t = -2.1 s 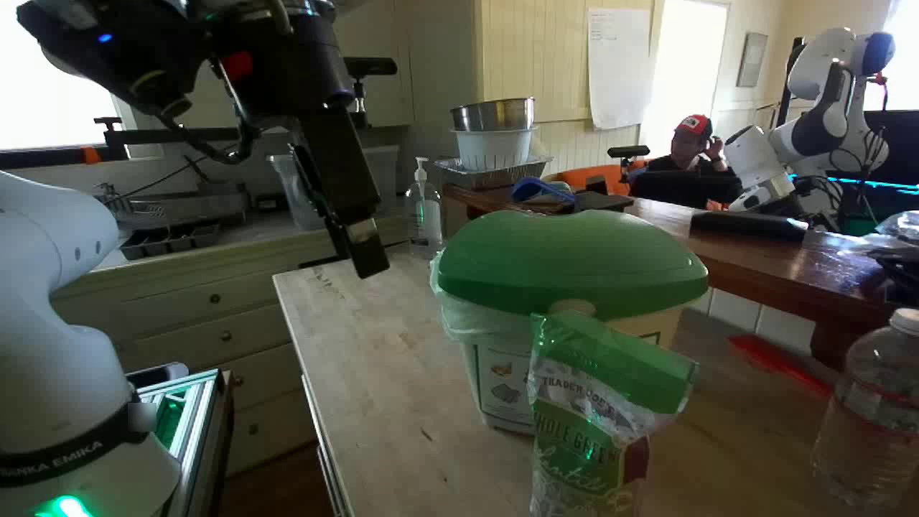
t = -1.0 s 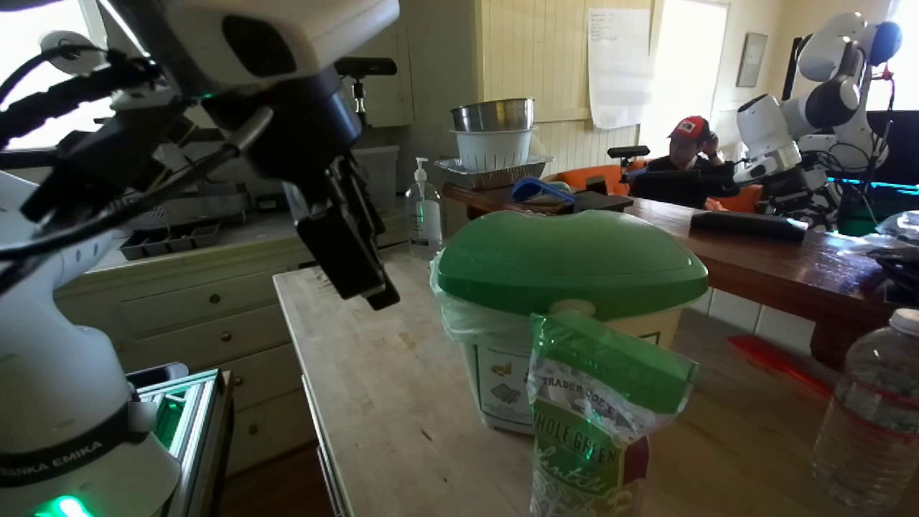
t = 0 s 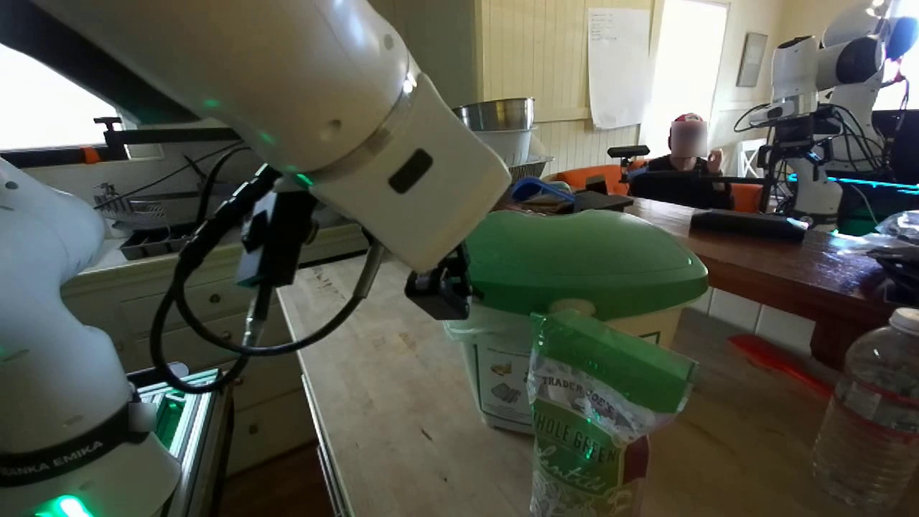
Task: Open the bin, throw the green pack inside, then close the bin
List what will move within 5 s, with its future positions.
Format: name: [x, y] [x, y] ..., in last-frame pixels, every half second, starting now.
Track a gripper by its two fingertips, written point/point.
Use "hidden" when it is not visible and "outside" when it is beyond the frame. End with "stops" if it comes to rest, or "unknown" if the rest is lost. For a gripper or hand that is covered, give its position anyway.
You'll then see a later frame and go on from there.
green bin lid: [572, 263] [572, 263] [572, 263] [572, 263] [572, 263] [572, 260] [570, 255] [570, 252] [572, 251] [574, 250] [577, 233]
gripper: [472, 298]/[476, 217] [489, 314]/[498, 234] [496, 307]/[506, 226] [498, 313]/[510, 230] [497, 319]/[509, 239] [503, 310]/[510, 230] [506, 293]/[507, 214] [507, 298]/[510, 217] [509, 301]/[514, 218] [509, 294]/[514, 210] [512, 254]/[510, 171]

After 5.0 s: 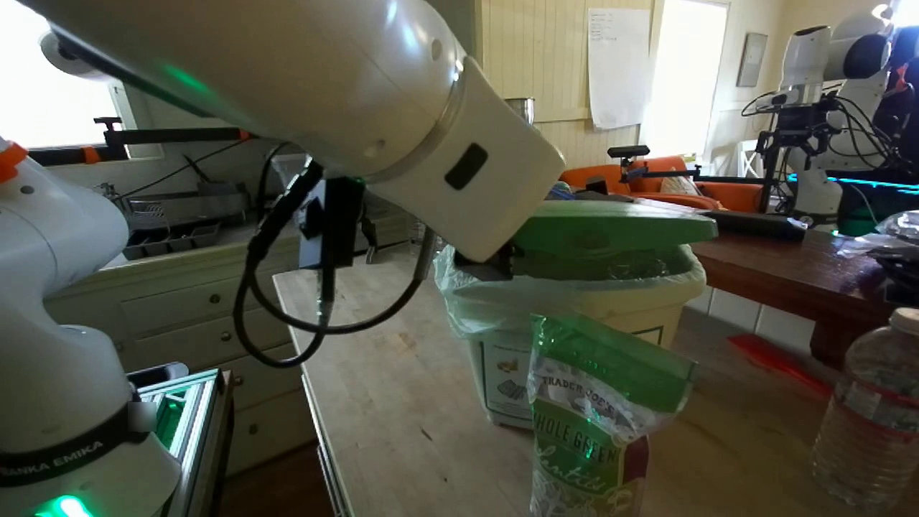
green bin lid: [577, 233] [577, 197] [577, 174] [576, 155] [575, 146] [573, 141] [571, 139] [570, 137] [572, 133] stops
gripper: [512, 254]/[510, 171] [512, 216]/[504, 137] [522, 184]/[507, 113] [529, 164]/[509, 98] [531, 147]/[508, 87] [534, 135]/[508, 78] [542, 132]/[512, 80] [544, 127]/[512, 79] [544, 109]/[509, 64] [536, 106]/[501, 64] [532, 92]/[495, 53]

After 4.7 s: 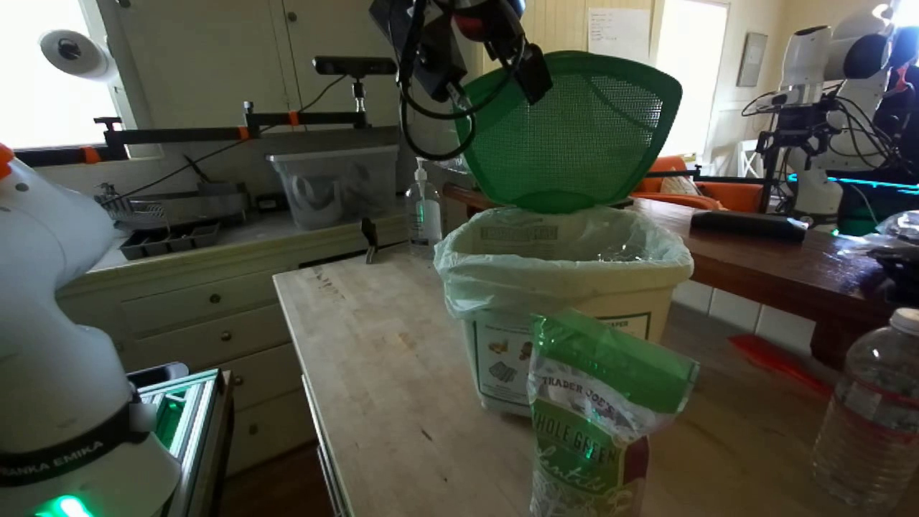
gripper: [534, 100]/[497, 60] [530, 88]/[492, 50] [531, 84]/[493, 46] [527, 72]/[489, 34] [531, 67]/[493, 29] [524, 70]/[487, 34] [509, 78]/[477, 43] [505, 115]/[490, 73] [517, 262]/[517, 186] [531, 356]/[541, 263] [559, 392]/[573, 291]

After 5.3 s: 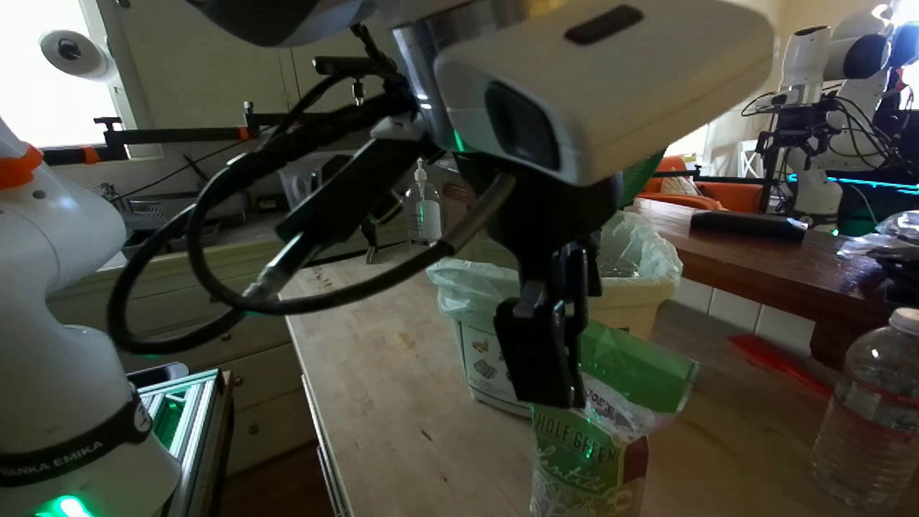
green lentil pack: [599, 434] [599, 434] [599, 434] [601, 436] [607, 442] [610, 408] [606, 343] [561, 253] [526, 182] [517, 164] [512, 155]
gripper: [568, 401]/[585, 301] [581, 409]/[598, 310] [598, 391]/[609, 324] [607, 371]/[609, 358] [613, 376]/[614, 373] [620, 346]/[620, 343] [607, 264]/[607, 262] [553, 162]/[553, 160] [515, 103]/[515, 101] [496, 80]/[495, 79] [490, 73]/[489, 72]

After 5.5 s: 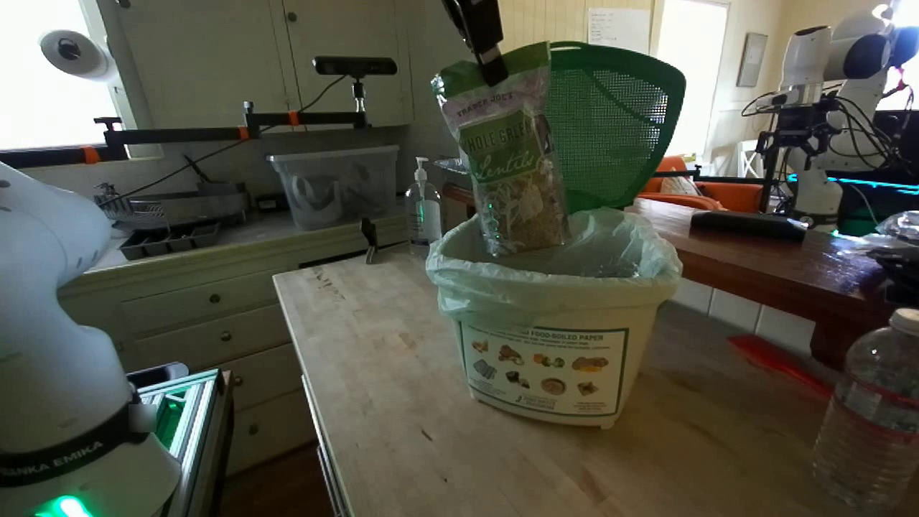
green lentil pack: [507, 146] [513, 172] [513, 219] [514, 316] stops
gripper: [498, 83]/[497, 82] [508, 112]/[507, 111] [511, 150]/[507, 143] [522, 143]/[500, 113] [522, 127]/[491, 88] [512, 94]/[479, 60] [499, 63]/[468, 35] [508, 57]/[484, 33] [519, 86]/[501, 64] [527, 106]/[513, 84] [531, 107]/[522, 88]

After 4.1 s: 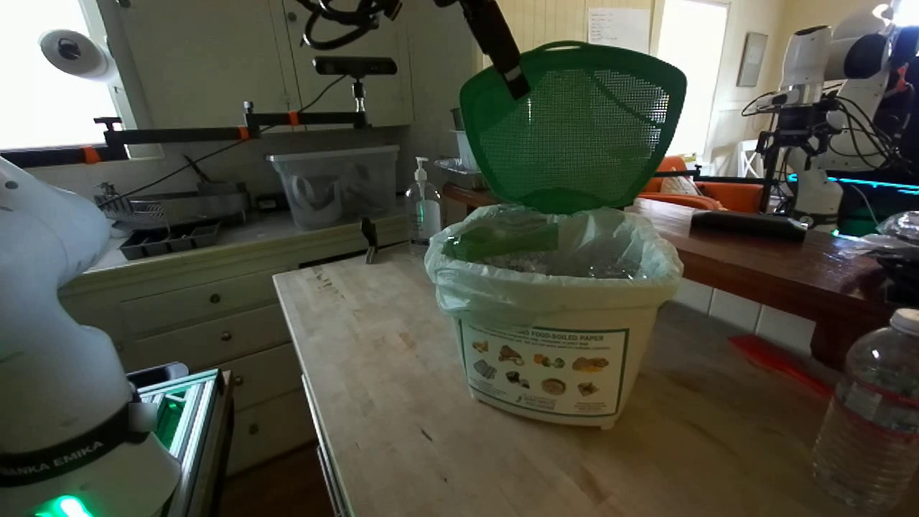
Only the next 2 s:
green bin lid: [572, 126] [569, 135] [566, 144] [559, 203] [553, 251]
gripper: [522, 95]/[506, 72] [529, 106]/[517, 86] [529, 110]/[522, 92] [499, 145]/[508, 124] [464, 172]/[479, 144]

